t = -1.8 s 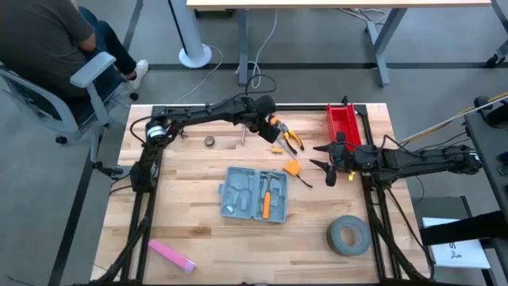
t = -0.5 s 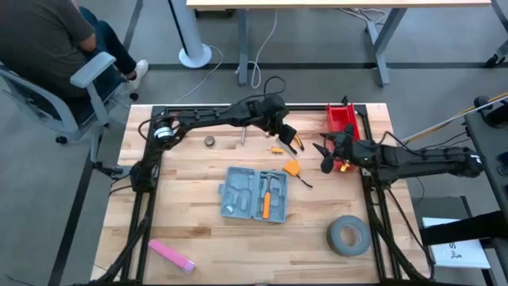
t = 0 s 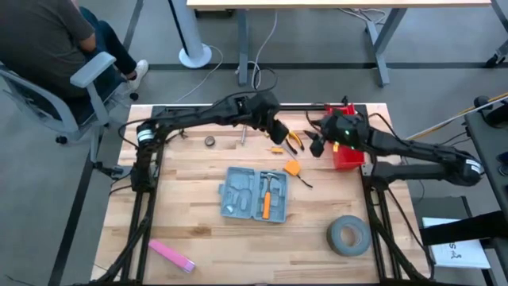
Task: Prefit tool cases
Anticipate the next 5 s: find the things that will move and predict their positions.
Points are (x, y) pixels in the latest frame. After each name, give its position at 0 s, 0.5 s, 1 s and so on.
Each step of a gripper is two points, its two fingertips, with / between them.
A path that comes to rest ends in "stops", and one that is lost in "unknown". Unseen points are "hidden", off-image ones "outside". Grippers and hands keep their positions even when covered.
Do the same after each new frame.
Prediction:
robot's left gripper: (278, 125)/(282, 128) (272, 140)/(275, 143) (258, 144)/(261, 147) (251, 150)/(254, 152) (251, 150)/(255, 152) (251, 150)/(254, 152) (251, 147)/(254, 150) (253, 146)/(256, 149) (253, 148)/(256, 150) stops
robot's right gripper: (304, 131)/(310, 123) (298, 133)/(304, 126) (292, 134)/(297, 127) (292, 137)/(296, 130) (295, 139)/(300, 132) (296, 139)/(296, 138) (295, 135)/(295, 135) (293, 140)/(294, 138) (290, 141)/(293, 134) (294, 141)/(297, 135) (295, 140)/(298, 134)

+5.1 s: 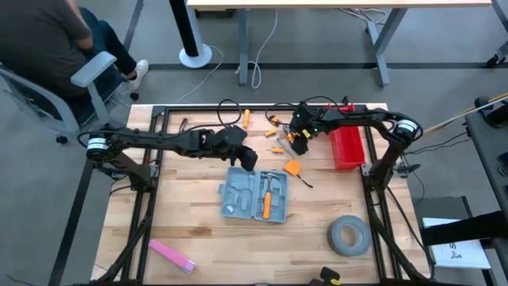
orange and black pliers: (293, 139) (293, 141) (295, 145) (294, 145) (293, 148) (290, 147) stops
robot's left gripper: (252, 150)/(255, 153) (252, 150)/(255, 153) (252, 151)/(255, 153) (266, 156)/(269, 158) (270, 154)/(273, 155) (276, 151)/(279, 152) (278, 150)/(282, 151) (283, 147)/(289, 147) (283, 145)/(288, 146) stops
robot's right gripper: (295, 140)/(298, 135) (296, 142)/(297, 138) (299, 142)/(299, 141) (298, 143)/(298, 142) (295, 147)/(295, 146) (291, 147)/(292, 145) (289, 144)/(289, 143) stops

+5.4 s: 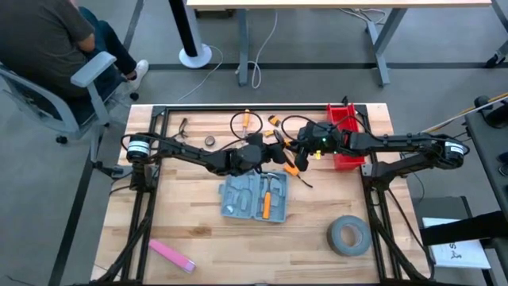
orange and black pliers: (286, 149) (286, 151) (287, 153) (287, 156) (286, 156) (286, 156) (279, 161) (264, 175) (252, 195) (248, 198) (247, 199)
robot's left gripper: (282, 142)/(285, 142) (283, 143)/(285, 143) (283, 143)/(286, 143) (283, 140)/(286, 140) (285, 141)/(286, 141) (286, 142)/(287, 142) (285, 145)/(286, 145) (272, 163)/(273, 163) (264, 184)/(265, 185) (261, 187)/(262, 188) (259, 186)/(260, 187)
robot's right gripper: (285, 147)/(286, 146) (284, 151)/(285, 148) (284, 151)/(285, 149) (283, 154)/(283, 153) (283, 153)/(283, 151) (282, 155)/(284, 147) (289, 161)/(291, 152) (307, 164)/(308, 155) stops

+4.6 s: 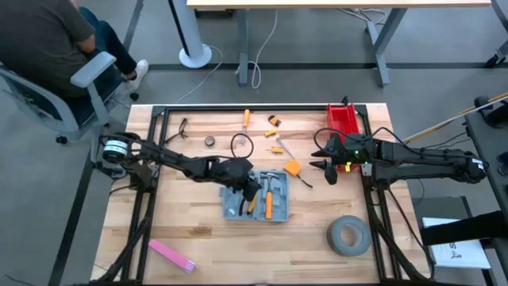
robot's left gripper: (261, 187)/(261, 187) (259, 186)/(261, 187) (257, 185)/(260, 187) (250, 184)/(254, 187) (249, 184)/(253, 187) (241, 188)/(248, 192) (252, 193)/(259, 197) (247, 194)/(252, 198) (241, 192)/(247, 195) stops

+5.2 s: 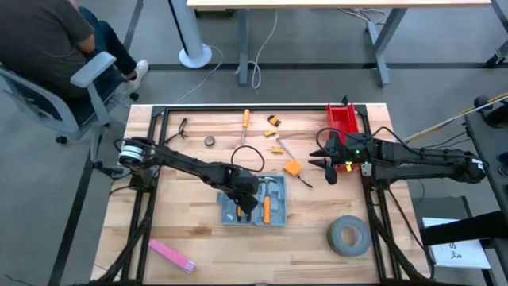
orange and black pliers: (245, 203) (244, 201) (243, 201) (242, 202) (243, 202) (243, 202) (244, 202) (238, 199) (232, 197) stops
blue-grey tool case: (253, 199) (254, 199) (253, 202) (252, 207) (252, 207) (252, 207) (252, 207) (247, 205) (242, 203) stops
orange-handled hammer: (267, 199) (268, 199) (265, 205) (261, 211) (261, 211) (261, 211) (261, 211) (256, 210) (250, 209) stops
robot's left gripper: (240, 194)/(246, 200) (241, 191)/(245, 196) (240, 194)/(242, 197) (242, 193)/(243, 194) (241, 198)/(243, 200) (248, 202)/(250, 205) (248, 206)/(249, 208) (239, 205)/(241, 207) (235, 204)/(236, 205) (228, 204)/(229, 205) (218, 201)/(220, 202)

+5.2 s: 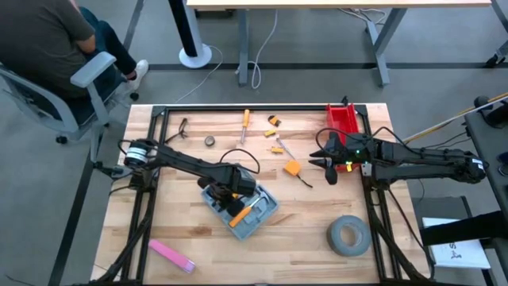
robot's left gripper: (216, 200)/(220, 203) (215, 199)/(220, 205) (217, 199)/(218, 200) (217, 197)/(217, 197) (232, 195)/(232, 195) (239, 191)/(239, 191) (237, 194)/(237, 194) (235, 190)/(235, 190) (234, 193)/(234, 193) (233, 191)/(233, 191) (232, 198)/(232, 198)

